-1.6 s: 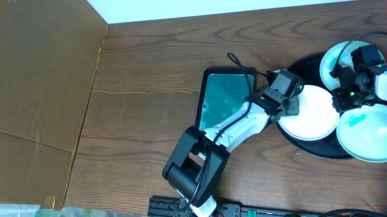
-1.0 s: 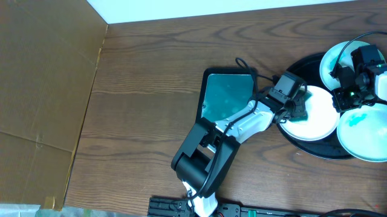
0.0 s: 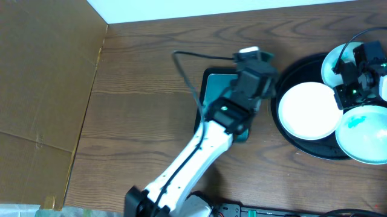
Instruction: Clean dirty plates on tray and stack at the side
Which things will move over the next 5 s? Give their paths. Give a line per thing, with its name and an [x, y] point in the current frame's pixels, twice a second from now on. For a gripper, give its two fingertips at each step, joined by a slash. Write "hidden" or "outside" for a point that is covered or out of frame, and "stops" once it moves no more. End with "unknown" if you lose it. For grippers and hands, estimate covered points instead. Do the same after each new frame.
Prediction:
white plate: [310, 111] [321, 90] [333, 68] [327, 71] [322, 74] hidden hidden hidden hidden hidden hidden
pale green plate: [354, 70] [354, 70] [354, 70] [354, 70] [354, 70] [354, 70] [354, 70] [354, 70] [354, 70] [360, 73] [361, 74]
green and yellow sponge: [262, 72] [238, 89] [213, 105] stops
left gripper: [255, 76]/[270, 81] [230, 90]/[245, 93] [206, 104]/[219, 105] stops
right gripper: [334, 96]/[337, 102] [337, 81]/[340, 83] [339, 66]/[343, 63] [337, 70]/[342, 71] [336, 72]/[342, 78] outside outside outside [365, 72]/[376, 81] [351, 80]/[368, 92] [353, 73]/[376, 88]

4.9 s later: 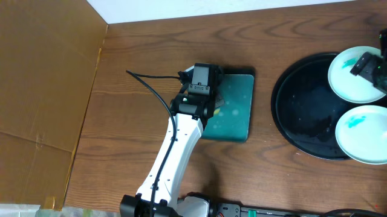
pale green plate: [361, 74] [361, 74] [360, 74] [358, 73] [351, 72] [320, 82] [314, 98] [313, 104] [312, 106] [311, 106] [311, 103]
green and yellow sponge: [213, 104] [213, 103] [213, 103] [213, 103] [213, 103] [216, 104] [224, 109] [232, 105] [239, 98] [262, 95] [301, 102]
left gripper: [206, 103]/[219, 105] [206, 103]/[219, 105] [206, 103]/[219, 104] [206, 102]/[220, 104] [206, 102]/[220, 104] [208, 102]/[222, 105] [217, 107]/[230, 110] [225, 105]/[238, 107] [232, 100]/[245, 103] [254, 98]/[268, 102] [294, 102]/[306, 109]
right gripper: [352, 72]/[376, 87] [355, 78]/[376, 93] [358, 84]/[375, 98] [360, 88]/[374, 101] [358, 87]/[368, 97] [345, 86]/[350, 93] [342, 94]/[345, 100] [340, 97]/[343, 103] stops

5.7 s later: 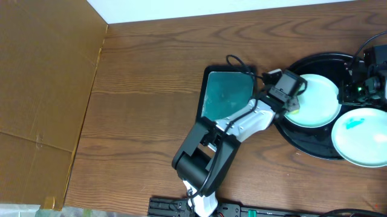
pale green plate: [311, 101] [311, 100] [312, 100] [320, 95] [337, 82] [343, 52] [348, 53] [349, 57] [386, 55] hidden hidden
green and yellow sponge: [292, 102] [301, 93] [305, 99] [284, 92] [261, 74] [224, 101] stops
left gripper: [284, 101]/[296, 108] [293, 94]/[306, 101] [297, 98]/[309, 106] [276, 94]/[289, 100] [253, 80]/[268, 86] [215, 99]/[229, 101] stops
right gripper: [338, 95]/[340, 101] [338, 95]/[340, 101] [338, 94]/[340, 101] [343, 89]/[346, 96] [354, 78]/[359, 84] [342, 47]/[349, 45] [342, 44]/[349, 41] [348, 63]/[353, 67] outside outside outside

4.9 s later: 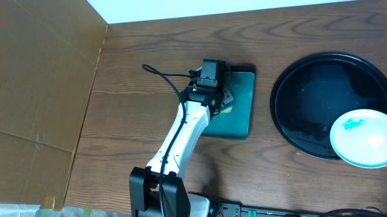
pale green plate: [364, 138] [364, 138] [364, 138] [361, 136] [352, 120] [341, 94] [328, 96] [321, 100] stops
green and yellow sponge: [225, 102] [225, 102] [225, 102] [225, 102] [225, 102] [225, 102] [225, 102] [240, 100] [274, 95] [307, 89] [305, 99]
left gripper: [216, 99]/[230, 102] [216, 99]/[230, 102] [216, 99]/[230, 102] [216, 99]/[230, 102] [216, 99]/[230, 102] [216, 99]/[230, 102] [216, 99]/[230, 102] [232, 98]/[245, 102] [266, 96]/[279, 101] [299, 93]/[313, 100] [298, 101]/[310, 109]
right gripper: outside outside [365, 139]/[386, 150] [368, 144]/[382, 157] [370, 135]/[374, 141] [364, 112]/[367, 118] [354, 102]/[357, 108] [347, 98]/[350, 104] stops

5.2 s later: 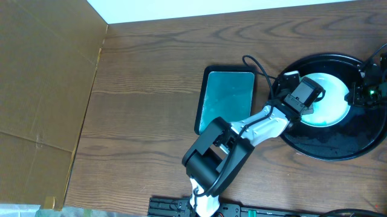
pale green plate: [319, 99] [319, 99] [319, 99] [319, 99] [320, 97] [322, 85] [335, 79] [338, 80] [339, 83] [350, 79] [376, 64]
green and yellow sponge: [305, 103] [311, 83] [316, 89] [302, 91] [278, 75] [230, 93] [228, 104] stops
left gripper: [298, 104]/[310, 112] [304, 89]/[317, 96] [309, 93]/[322, 101] [294, 92]/[307, 99] [270, 81]/[284, 87] [222, 93]/[236, 96] [220, 101]/[233, 103] [215, 100]/[232, 102] [209, 97]/[230, 99] [206, 95]/[229, 97] [206, 95]/[229, 97]
right gripper: [345, 97]/[349, 102] [345, 97]/[349, 102] [345, 97]/[349, 102] [345, 97]/[349, 102] [345, 95]/[349, 101] [343, 84]/[347, 91] [341, 77]/[348, 80] [341, 77]/[348, 78] [341, 78]/[348, 77] [341, 79]/[348, 76] outside

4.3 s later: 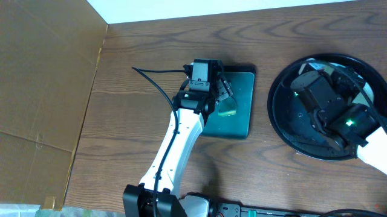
pale green plate: [339, 84] [366, 70] [386, 58] hidden hidden hidden hidden hidden hidden hidden hidden
right gripper: [341, 79]/[348, 76] outside outside outside outside outside outside outside [367, 118]/[376, 113] [359, 165]/[359, 136] [359, 160]/[360, 132]

